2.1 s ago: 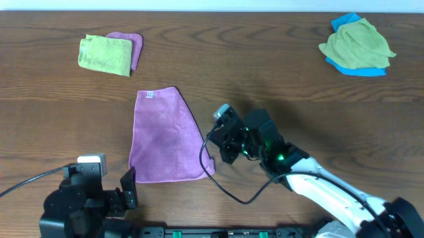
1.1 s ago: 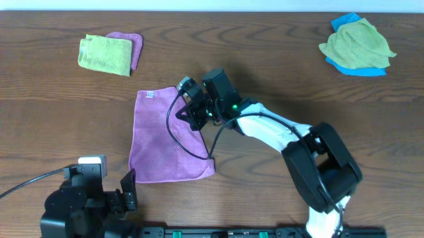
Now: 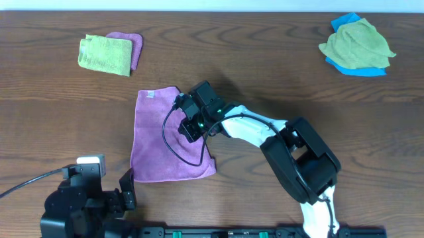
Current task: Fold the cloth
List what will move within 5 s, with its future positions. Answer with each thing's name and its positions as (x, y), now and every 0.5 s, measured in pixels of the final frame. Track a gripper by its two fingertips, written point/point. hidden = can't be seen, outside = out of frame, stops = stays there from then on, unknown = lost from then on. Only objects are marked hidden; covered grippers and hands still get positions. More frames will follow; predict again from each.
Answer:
purple cloth with white tag: (167, 139) (175, 133) (200, 113) (214, 104) (210, 106) (212, 105) stops
robot's left gripper: (92, 171)/(132, 171) (92, 171)/(132, 171) (92, 171)/(132, 171) (92, 171)/(132, 171) (92, 169)/(132, 168) (101, 162)/(139, 162) (132, 123)/(164, 130) (146, 111)/(177, 122) (140, 151)/(173, 168) (117, 169)/(153, 180) (140, 141)/(173, 151)
robot's right gripper: (180, 131)/(180, 131) (187, 125)/(187, 125) (215, 105)/(215, 105) (234, 96)/(234, 96) (196, 123)/(196, 123) (211, 111)/(211, 111) (224, 83)/(224, 83) (275, 75)/(275, 75) (306, 155)/(306, 155) (292, 155)/(292, 155) (281, 151)/(281, 151)

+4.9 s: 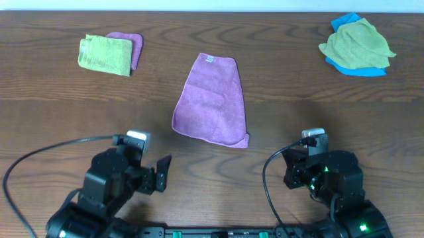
purple cloth with white tag: (213, 104) (213, 104) (213, 104) (213, 104) (213, 104) (213, 104) (213, 104) (213, 104) (215, 107) (218, 112) (221, 116)
robot's left gripper: (136, 147)/(170, 156) (147, 141)/(179, 150) (168, 132)/(197, 138) (166, 128)/(195, 129) (167, 132)/(192, 130) (171, 131)/(193, 129) (172, 129)/(186, 127) (170, 125)/(179, 124) (178, 126)/(178, 126) (183, 136)/(184, 136) (204, 153)/(204, 153)
robot's right gripper: (281, 151)/(281, 151) (281, 153)/(281, 153) (281, 157)/(281, 157) (282, 161)/(282, 161) stops

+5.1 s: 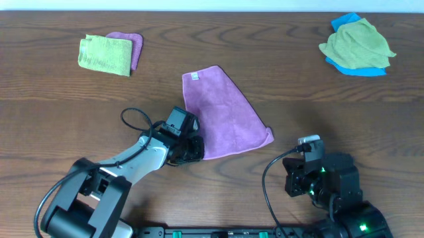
purple cloth with white tag: (221, 117) (215, 127) stops
robot's left gripper: (202, 155)/(203, 155) (183, 166)/(184, 166) (167, 165)/(195, 161) (175, 107)/(204, 107) (192, 119)/(192, 119) (195, 123)/(195, 123) (190, 130)/(191, 130) (197, 123)/(198, 123) (194, 118)/(194, 118) (192, 123)/(192, 123) (190, 125)/(191, 125)
robot's right gripper: (282, 162)/(282, 162) (282, 162)/(282, 162) (282, 162)/(282, 162) (274, 137)/(274, 137) (265, 117)/(265, 117) (250, 121)/(250, 121) (243, 126)/(243, 126) (243, 127)/(243, 127) (243, 128)/(243, 128) (243, 127)/(243, 127) (242, 123)/(242, 123)

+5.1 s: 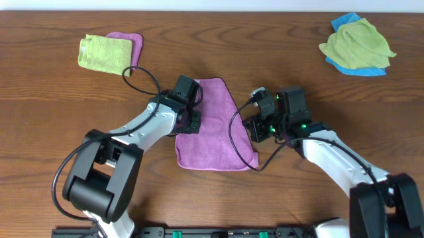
robot's left gripper: (190, 125)/(191, 125) (187, 131)/(188, 131) (185, 134)/(185, 134) stops
robot's right gripper: (242, 123)/(242, 123) (240, 119)/(240, 119) (239, 116)/(239, 116) (240, 122)/(240, 122) (235, 116)/(235, 116) (226, 100)/(226, 100) (231, 100)/(231, 100) (228, 103)/(228, 103) (227, 106)/(227, 106) (226, 101)/(230, 100) (222, 106)/(226, 105)

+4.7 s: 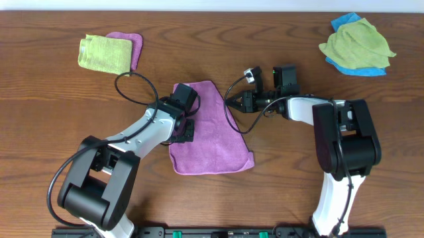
purple cloth with white tag: (205, 133) (205, 132) (207, 129) (211, 125) (217, 117) (223, 111) (227, 105) (231, 99) stops
robot's left gripper: (181, 136)/(182, 136) (182, 135)/(182, 135) (182, 135)/(182, 135) (184, 134)/(185, 134) (187, 133)/(187, 133) (188, 134)/(189, 134) (188, 135)/(189, 135) (189, 134)/(189, 134) (191, 124)/(192, 124) (194, 120)/(195, 121) (205, 122)/(205, 123)
robot's right gripper: (226, 101)/(230, 101) (219, 108)/(223, 107) (219, 104)/(219, 104) (221, 92)/(221, 92) (226, 86)/(226, 86) (234, 77)/(234, 77) (238, 65)/(246, 63) (239, 68)/(254, 63) (260, 74)/(260, 74) (267, 95)/(267, 95) (259, 120)/(259, 120)

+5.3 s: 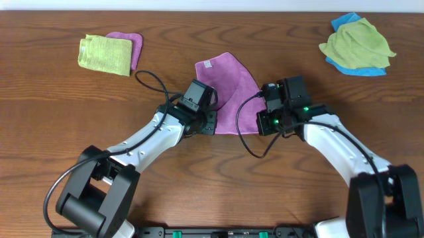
purple cloth with white tag: (231, 99) (231, 99) (231, 99) (231, 99) (230, 103) (224, 112) (221, 118) (221, 120) (221, 123) stops
robot's left gripper: (210, 122)/(210, 123) (209, 128)/(209, 128) (208, 126)/(208, 126) (206, 126)/(206, 126) (201, 135)/(202, 135) (202, 152)/(202, 152) (196, 155)/(196, 155) (196, 153)/(196, 153) (194, 156)/(194, 156) (193, 155)/(193, 155) (186, 144)/(186, 144)
robot's right gripper: (256, 123)/(256, 123) (257, 123)/(257, 123) (262, 122)/(262, 122) (262, 129)/(262, 129) (264, 138)/(264, 138) (262, 144)/(262, 144) (251, 148)/(251, 148) (259, 149)/(259, 149) (257, 155)/(257, 155) (254, 160)/(254, 160) (262, 143)/(262, 143)

